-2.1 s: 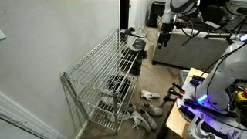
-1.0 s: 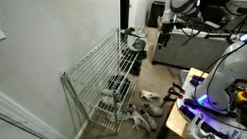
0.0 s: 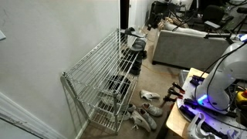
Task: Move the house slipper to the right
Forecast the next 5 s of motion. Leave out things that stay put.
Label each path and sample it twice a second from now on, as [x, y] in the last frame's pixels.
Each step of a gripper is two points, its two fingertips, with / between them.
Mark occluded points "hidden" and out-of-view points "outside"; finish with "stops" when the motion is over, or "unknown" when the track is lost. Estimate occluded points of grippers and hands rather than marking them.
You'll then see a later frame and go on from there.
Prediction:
gripper: [154, 29]/[149, 30] [147, 18]/[141, 19] [149, 15]/[141, 17] [149, 16]/[141, 17] [148, 20]/[141, 22] [147, 29]/[140, 30] [148, 32]/[140, 34] [147, 32]/[140, 35] [146, 36]/[140, 39] [139, 38]/[134, 41] [139, 38]/[133, 41]

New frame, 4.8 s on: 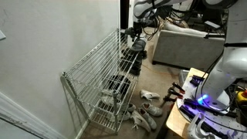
gray slipper with black strap: [138, 45] [138, 45] [138, 45] [138, 45] [137, 47] [136, 48] [136, 48] [136, 48] [136, 48] [136, 48] [134, 50]
gripper: [139, 38]/[133, 42] [141, 37]/[135, 40] [142, 36]/[136, 39] [143, 39]/[138, 40] [140, 42]/[134, 41] [138, 41]/[132, 38] [137, 41]/[131, 37] [139, 40]/[132, 38] [141, 43]/[134, 40] [136, 47]/[131, 44] [134, 47]/[132, 46]

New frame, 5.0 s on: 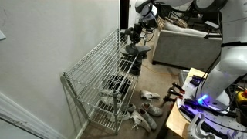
gray slipper with black strap: [134, 50] [135, 48] [134, 41] [131, 35] [129, 35] stops
gripper: [134, 47]/[132, 46] [132, 45]/[132, 45] [131, 39]/[131, 39] [127, 33]/[127, 32] [123, 33]/[123, 33] stops

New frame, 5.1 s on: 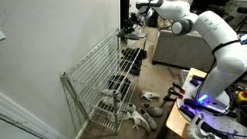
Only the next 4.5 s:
gripper: [123, 32]/[123, 31] [123, 32]/[123, 31] [123, 32]/[123, 31] [124, 31]/[124, 30] [125, 31]/[124, 30] [127, 32]/[123, 28] [131, 31]/[125, 25] [137, 26]/[131, 20] [143, 23]/[137, 17] [148, 23]/[143, 17]

